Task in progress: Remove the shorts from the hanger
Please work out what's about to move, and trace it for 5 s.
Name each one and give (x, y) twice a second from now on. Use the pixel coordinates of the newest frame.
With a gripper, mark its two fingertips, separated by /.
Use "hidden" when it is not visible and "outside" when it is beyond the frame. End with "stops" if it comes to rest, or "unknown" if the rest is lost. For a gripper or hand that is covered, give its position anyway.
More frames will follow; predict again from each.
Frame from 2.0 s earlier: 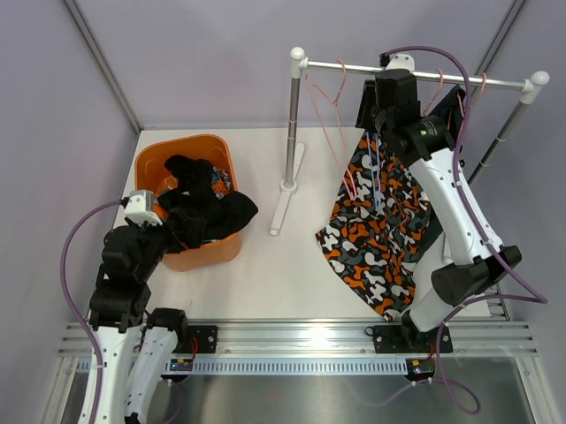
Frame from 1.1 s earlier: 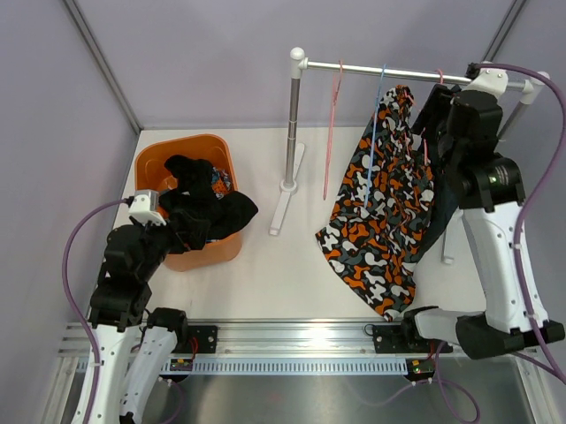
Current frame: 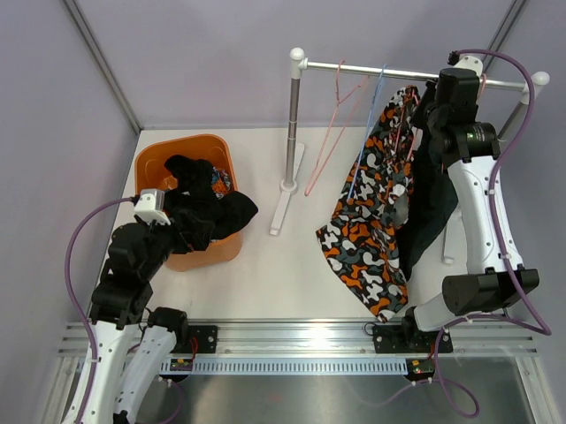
orange camouflage shorts: (371, 215) (372, 215) (372, 243) (356, 270) (331, 276) (312, 278) (312, 278) (312, 278) (313, 279) (320, 285) (333, 307)
pink wire hanger: (412, 132) (415, 134) (411, 175) (366, 218) (314, 237) (301, 231) (302, 231) (302, 232) (304, 230) (313, 232) (328, 240)
robot's left gripper: (183, 222)/(212, 222) (183, 223)/(213, 222) (184, 223)/(214, 222) (185, 223)/(214, 222) (205, 228)/(233, 229) (251, 223)/(280, 231) (245, 214)/(275, 219) (257, 216)/(268, 217) (258, 207)/(258, 207) (250, 186)/(250, 186) (295, 239)/(295, 239)
robot's right gripper: (420, 112)/(420, 112) (430, 110)/(430, 110) (426, 165)/(426, 165) (363, 208)/(363, 208) (307, 229)/(307, 229) (293, 218)/(293, 218) (296, 218)/(296, 218) (295, 221)/(295, 221) (305, 223)/(305, 223) (317, 227)/(317, 227) (326, 224)/(326, 224)

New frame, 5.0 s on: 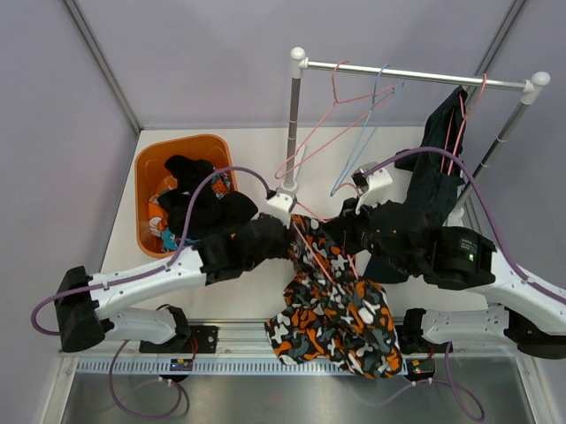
orange camouflage shorts: (333, 307) (339, 321) (332, 309) (252, 218) (155, 167) (187, 200) (187, 206) stops
pink wire hanger: (327, 240) (347, 224) (389, 193) (402, 207) (397, 221) (402, 232) (403, 236) (403, 234) (402, 203) (390, 138) (389, 123)
robot's left gripper: (292, 235)/(292, 235) (323, 282)/(323, 282) (327, 289)/(327, 289) (178, 95)/(178, 95) (139, 98)/(139, 98) (189, 132)/(189, 132) (205, 203)/(205, 203) (194, 190)/(210, 168) (166, 155)/(188, 138) (179, 178)/(203, 172) (184, 200)/(210, 197)
robot's right gripper: (326, 224)/(326, 224) (347, 199)/(347, 199) (400, 167)/(400, 167) (410, 180)/(410, 180) (400, 192)/(400, 192) (412, 203)/(412, 203) (410, 208)/(410, 208) (410, 203)/(410, 203) (420, 179)/(420, 179) (405, 103)/(405, 103) (405, 87)/(405, 87)

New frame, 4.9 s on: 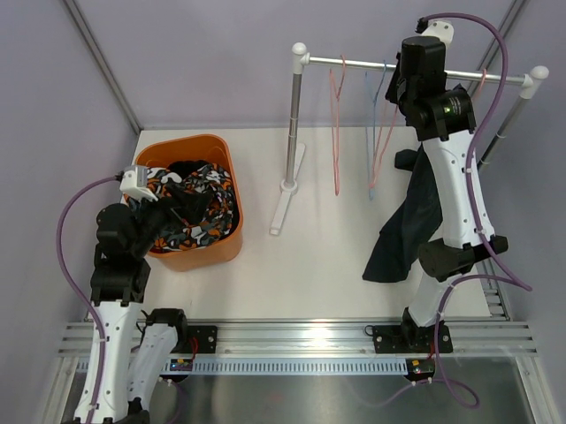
dark shorts: (424, 193) (424, 193) (424, 193) (424, 193) (424, 193) (424, 193) (424, 192) (420, 188) (414, 187) (401, 217) (395, 244)
pink wire hanger: (387, 122) (392, 126) (398, 131) (406, 130) (405, 129) (407, 128) (402, 127) (402, 123) (402, 131) (404, 128) (399, 128)
pink wire hanger: (459, 134) (460, 133) (460, 133) hidden (460, 135) (460, 135) (459, 131) (455, 127) (453, 131) (440, 155) (431, 189)
blue wire hanger: (374, 125) (378, 126) (380, 128) (377, 128) (380, 126) (381, 124) (383, 125) (385, 122) (383, 129) stops
robot's left gripper: (184, 197)/(209, 193) (186, 207)/(212, 204) (186, 207)/(212, 204) (186, 207)/(212, 205) (185, 212)/(211, 211) (188, 214)/(214, 215) (189, 217)/(216, 217) stops
robot's right gripper: (402, 85)/(402, 85) (400, 100)/(400, 100) (400, 107)/(400, 107) (402, 105)/(423, 109) (445, 110)/(475, 122) (447, 110)/(473, 122) (452, 98)/(475, 110) (469, 101)/(469, 101) (470, 104)/(470, 104) (458, 133)/(458, 133) (445, 169)/(445, 169)

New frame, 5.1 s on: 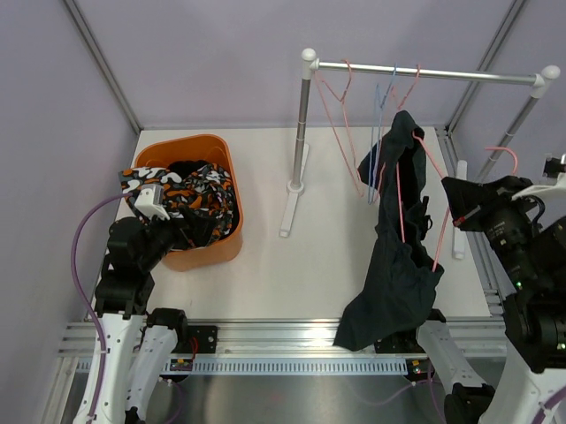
dark shorts: (394, 250) (368, 265) (335, 269) (313, 279) (308, 278) (308, 277) (315, 280) (322, 282) (330, 291) (335, 309) (308, 293)
pink wire hanger: (396, 128) (389, 115) (386, 124) (394, 125) stops
pink wire hanger: (430, 199) (400, 225) (382, 221) (335, 222) (327, 223) (325, 224) (332, 228) (338, 232) (344, 232) (357, 218) (373, 206)
blue wire hanger: (378, 130) (375, 115) (378, 126) (387, 126) stops
robot's left gripper: (189, 219)/(216, 218) (190, 219)/(217, 219) (195, 210)/(220, 212) (232, 208)/(258, 216) (259, 206)/(290, 215) (271, 212)/(286, 216) (276, 202)/(277, 202) (268, 178)/(268, 178) (286, 213)/(286, 213) (332, 291)/(332, 291) (294, 226)/(294, 226)
robot's right gripper: (448, 176)/(448, 176) (408, 198)/(408, 198) (380, 195)/(380, 195) (325, 202)/(325, 202) (318, 202)/(318, 202) (318, 204)/(318, 204) (336, 212)/(336, 212) (345, 220)/(345, 220) (348, 216)/(348, 216) (343, 198)/(343, 198) (400, 171)/(400, 171)

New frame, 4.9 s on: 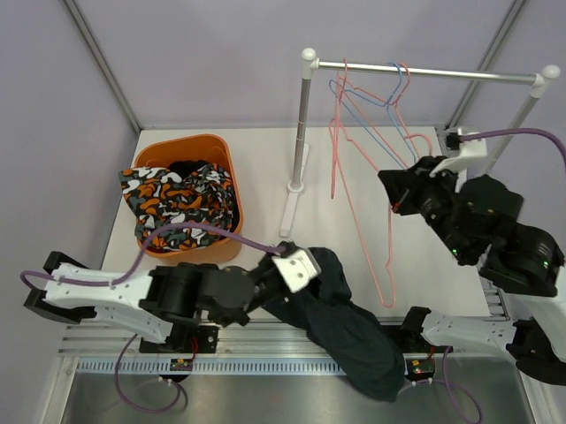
dark shorts: (338, 320) (174, 172) (150, 198) (190, 199) (193, 217) (196, 215) stops
pink wire hanger: (371, 205) (381, 213) (381, 222) (383, 230) (387, 230) (394, 227) (416, 218) (461, 199) (447, 209) (412, 212) (425, 172)
blue wire hanger: (385, 125) (385, 125) (385, 125) (385, 125) (385, 125) (385, 125) (385, 125) (385, 125) (385, 125) (373, 125) (380, 126)
robot's left gripper: (313, 256)/(313, 256) (76, 50)/(76, 50) (115, 95)/(115, 95) (157, 97)/(157, 97) (183, 182)/(183, 182) (198, 196)/(204, 186) (167, 172)/(186, 150) (144, 170)/(169, 151) (150, 176)/(175, 159) (153, 181)/(179, 165) (154, 182)/(180, 167)
robot's right gripper: (384, 171)/(384, 171) (398, 178)/(398, 178) (390, 189)/(390, 189) (390, 195)/(390, 195) (396, 197)/(396, 197) (403, 197)/(403, 197) (424, 184)/(424, 184) (489, 170)/(489, 170) (465, 176)/(465, 176) (417, 179)/(417, 179) (441, 136)/(441, 136)

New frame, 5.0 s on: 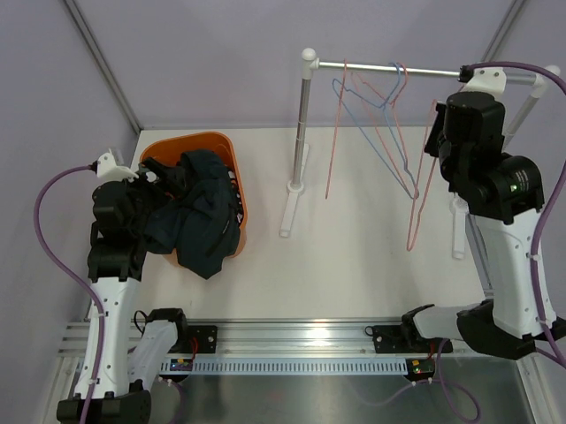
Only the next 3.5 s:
pink wire hanger: (426, 168) (423, 142) (416, 134) (409, 133) (405, 135) (405, 137) (415, 134) (413, 132)
robot's left gripper: (154, 182)/(181, 168) (158, 185)/(184, 171) (159, 185)/(185, 171) (160, 186)/(186, 173) (161, 186)/(186, 173) (161, 186)/(187, 173) (163, 186)/(189, 173) (197, 195)/(224, 196)
robot's right gripper: (443, 130)/(443, 130) (436, 106)/(436, 106) (423, 97)/(423, 97) (416, 103)/(416, 103) (414, 106)/(414, 106) (411, 112)/(416, 113) (419, 134)/(445, 141) (386, 200)/(413, 204)

